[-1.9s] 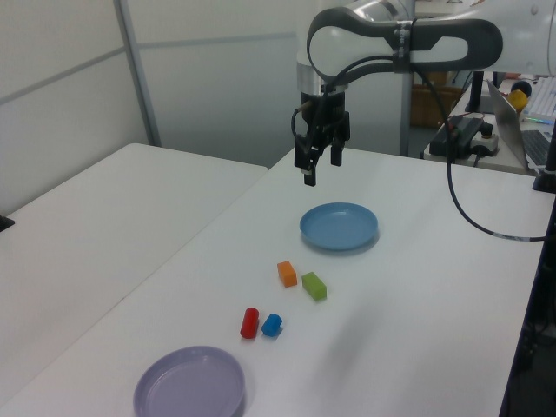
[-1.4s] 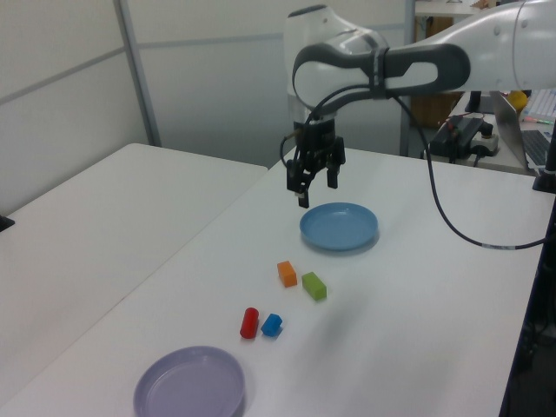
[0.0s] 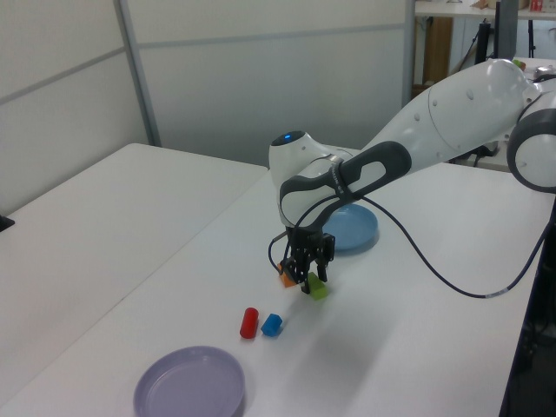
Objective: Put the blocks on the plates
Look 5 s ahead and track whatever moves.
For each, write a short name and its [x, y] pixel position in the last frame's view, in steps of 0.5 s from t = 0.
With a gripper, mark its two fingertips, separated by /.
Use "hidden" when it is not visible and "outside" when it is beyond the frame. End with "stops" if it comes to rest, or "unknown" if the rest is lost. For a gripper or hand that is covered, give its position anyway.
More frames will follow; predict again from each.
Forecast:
green block: [315, 286] [318, 264] [334, 206] [341, 208] [351, 215] stops
orange block: [287, 274] [287, 274] [287, 274] [287, 274] [287, 274] [287, 274] [288, 274] [289, 272] [304, 230] [323, 229] [330, 232]
gripper: [324, 280]/[307, 291] [322, 260]/[313, 266] [340, 204]/[333, 211] [345, 204]/[339, 211] [351, 198]/[338, 216] [330, 220]/[306, 239] [304, 259]/[279, 272] [296, 272]/[285, 277] [305, 230]/[295, 234] [335, 223]/[326, 229] [341, 214]/[318, 226]

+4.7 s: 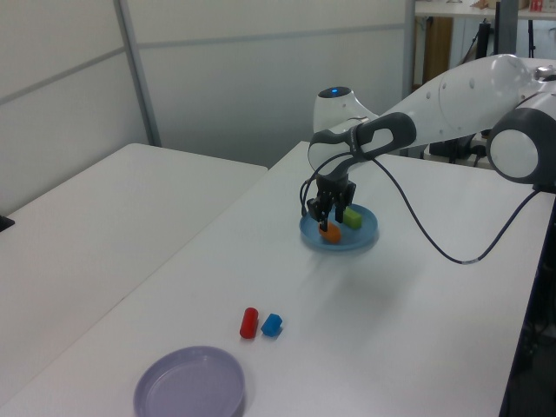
blue block: [272, 325] [272, 325] [272, 325] [272, 325] [272, 325] [272, 325] [269, 320] [255, 301] [224, 361] [215, 376] [215, 377]
gripper: [339, 221]/[326, 229] [335, 215]/[310, 230] [295, 256]/[268, 276] [290, 285]/[272, 311] [292, 307]/[277, 332] [282, 316]/[272, 332] [277, 326]/[270, 339] [259, 304]/[251, 315] [221, 364]/[210, 380] [225, 350]/[204, 385] [247, 297]/[233, 329]

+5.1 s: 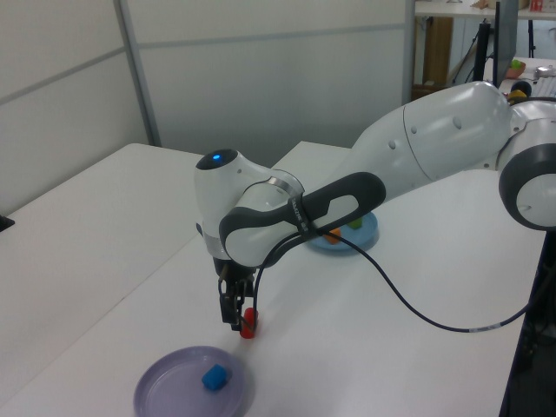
red cylinder block: [249, 323] [249, 322] [249, 318] [249, 316] [248, 316] [250, 311] [235, 308] [212, 345] [199, 368] [180, 372] [180, 371]
gripper: [250, 297]/[239, 328] [262, 303]/[253, 333] [263, 312]/[258, 328] [262, 302]/[255, 328] [254, 296]/[246, 327] [253, 304]/[248, 326] [238, 301]/[230, 323] [216, 340]/[202, 364] [212, 351]/[193, 383] [215, 322]/[190, 355] [277, 242]/[251, 270]

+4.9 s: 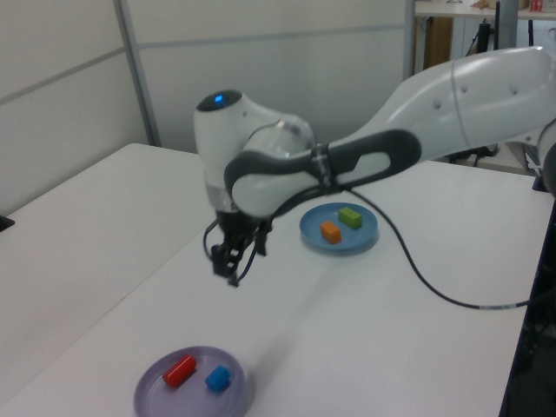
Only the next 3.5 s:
gripper: [260, 256]/[234, 285] [321, 182]/[292, 204] [349, 166]/[320, 184] [350, 166]/[321, 184] [349, 165]/[320, 183] [349, 166]/[320, 184] [343, 173]/[316, 192] [318, 181]/[293, 202]

